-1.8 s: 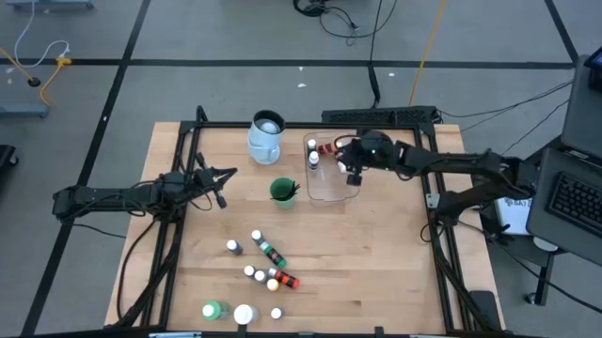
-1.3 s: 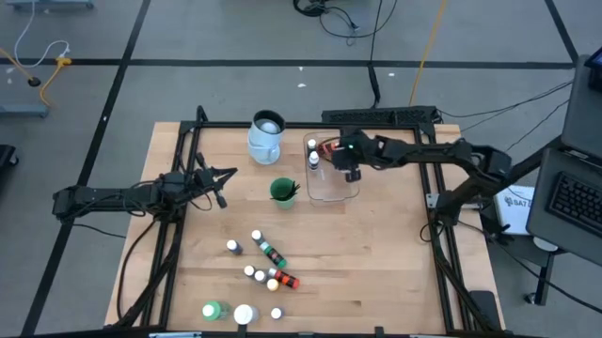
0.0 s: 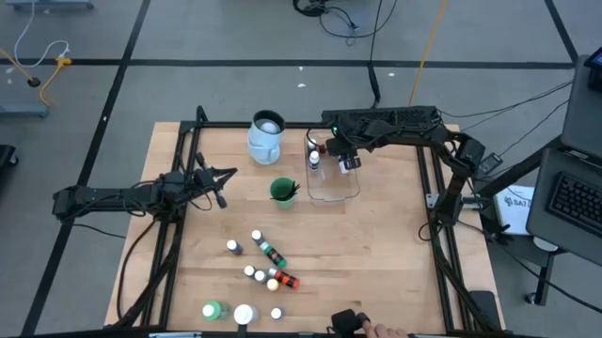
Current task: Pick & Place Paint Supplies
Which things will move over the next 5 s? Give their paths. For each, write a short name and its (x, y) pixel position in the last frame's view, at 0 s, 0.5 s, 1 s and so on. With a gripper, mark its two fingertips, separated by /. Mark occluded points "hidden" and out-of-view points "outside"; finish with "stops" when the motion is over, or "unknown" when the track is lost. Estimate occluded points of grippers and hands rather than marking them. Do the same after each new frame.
dark green paint bottle: (311, 148) (311, 148) (311, 148) (311, 149) hidden hidden hidden (333, 159) stops
robot's right gripper: (341, 148)/(339, 139) (339, 150)/(337, 141) (338, 150)/(337, 142) (342, 149)/(341, 143) (338, 139)/(338, 139) (328, 142)/(328, 141) (330, 170)/(330, 170) (345, 175)/(345, 175) (350, 182)/(350, 182) (351, 163)/(351, 163) (350, 143)/(350, 143)

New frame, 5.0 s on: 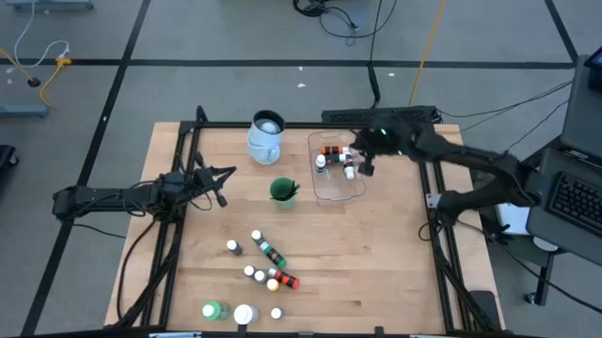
robot's right gripper: (350, 143)/(350, 143) (345, 152)/(345, 144) (342, 159)/(340, 146) (343, 160)/(343, 148) (343, 162)/(342, 152) (344, 154)/(343, 152) (335, 147)/(335, 144) (345, 142)/(345, 142) (349, 178)/(349, 172) (351, 200)/(351, 186) (348, 197)/(348, 186)

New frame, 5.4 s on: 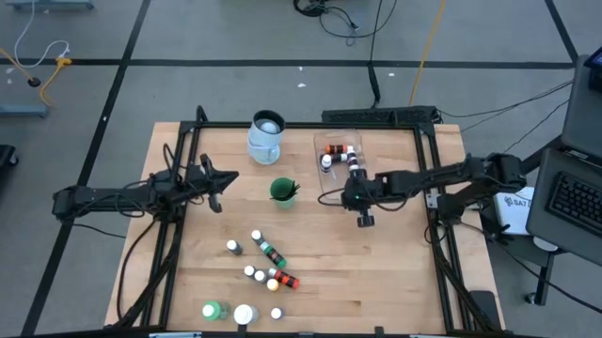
clear plastic tray: (341, 166) (335, 189) (332, 211) (330, 222) (327, 231) (325, 234) stops
orange paint bottle: (339, 149) (332, 170) (327, 192) (325, 200) (317, 211) (315, 212) (313, 214) (312, 215) (311, 215) hidden hidden
dark blue paint bottle: (326, 163) (321, 186) (318, 210) (317, 219) (315, 230) (313, 233) (310, 235) stops
dark green paint bottle: (336, 158) (330, 179) (326, 202) (325, 211) (319, 223) (316, 225) (313, 226) (311, 227) stops
purple paint bottle: (353, 163) (349, 185) (345, 207) (343, 215) (336, 225) (334, 225) stops
robot's left gripper: (239, 173)/(239, 174) (253, 178)/(253, 180) (298, 208)/(298, 210) (314, 227)/(314, 228) (314, 227)/(314, 229) (312, 228)/(312, 230) (310, 228)/(310, 229) (317, 213)/(317, 213) (337, 205)/(338, 209) (325, 213)/(327, 225) (323, 211)/(325, 222)
robot's right gripper: (348, 199)/(348, 199) (346, 223)/(346, 223) (348, 251)/(348, 251) (348, 264)/(348, 264) (346, 273)/(346, 272) (342, 275)/(340, 269) (354, 280)/(350, 272) (360, 233)/(360, 233) (364, 228)/(364, 227) stops

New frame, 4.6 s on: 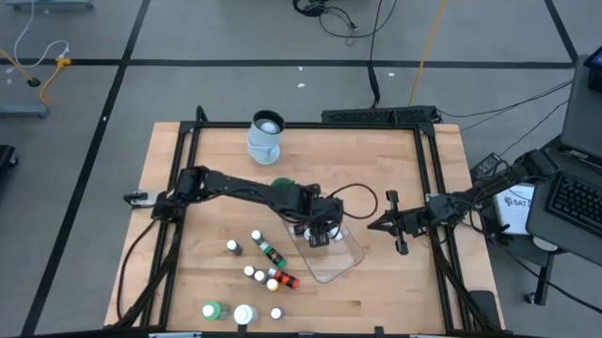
dark blue paint bottle: (309, 237) (309, 237) (299, 234) (309, 250) (309, 249) (309, 245) stops
robot's left gripper: (325, 212)/(327, 224) (323, 211)/(325, 222) (322, 214)/(324, 225) (316, 220)/(317, 232) (318, 218)/(318, 229) (316, 219)/(317, 230) (316, 217)/(317, 228) (313, 217)/(314, 227) (314, 220)/(315, 223) (313, 220)/(313, 224) (303, 215)/(304, 228)

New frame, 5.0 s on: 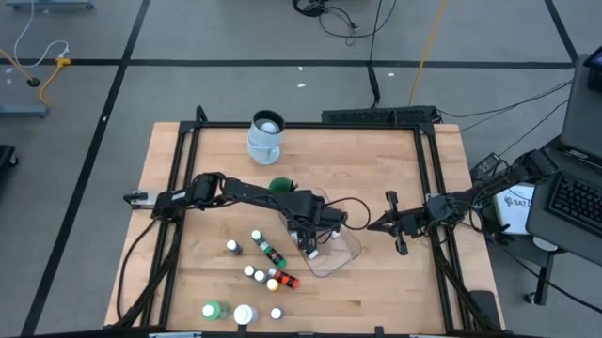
dark green paint bottle: hidden hidden hidden hidden hidden (313, 217) (314, 223) (314, 227) (319, 231) (325, 234) (332, 238)
robot's left gripper: (303, 215)/(304, 228) (303, 217)/(304, 226) (308, 219)/(308, 223) (314, 217)/(314, 221) (324, 226)/(324, 230) (309, 216)/(310, 220) (311, 221)/(312, 225) (311, 227)/(311, 231) (312, 223)/(312, 227) (312, 224)/(312, 227) (310, 225)/(309, 239)
robot's right gripper: (368, 227)/(368, 227) (368, 227)/(368, 227) (368, 227)/(368, 227) (368, 227)/(368, 226) (368, 226)/(368, 226) (368, 226)/(368, 226) (354, 230)/(353, 224) (326, 231)/(321, 214) (315, 226)/(309, 212) (313, 229)/(309, 221) (327, 239)/(322, 233)

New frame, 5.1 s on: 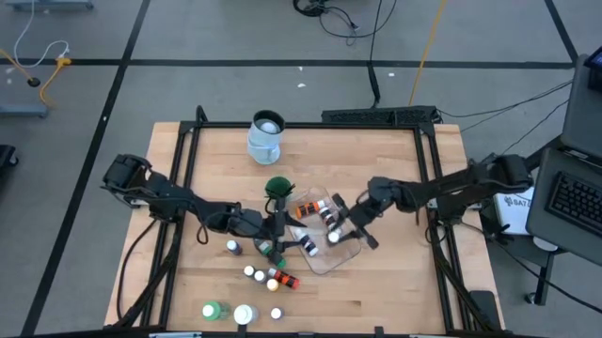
dark green paint bottle: (333, 238) (330, 243) (328, 248) (327, 250) (329, 248) (328, 245) (326, 242) stops
robot's left gripper: (308, 226)/(307, 242) (306, 225)/(305, 242) (305, 225)/(304, 242) (305, 225)/(304, 242) (306, 221)/(306, 237) (307, 203)/(310, 219) (312, 201)/(311, 215) (311, 197)/(310, 212) (311, 200)/(311, 212) (310, 204)/(310, 210) (316, 210)/(315, 216)
robot's right gripper: (332, 243)/(327, 236) (330, 240)/(327, 234) (326, 252)/(323, 246) (326, 252)/(321, 243) (331, 250)/(326, 241) (365, 246)/(361, 240) (375, 244)/(372, 239) stops

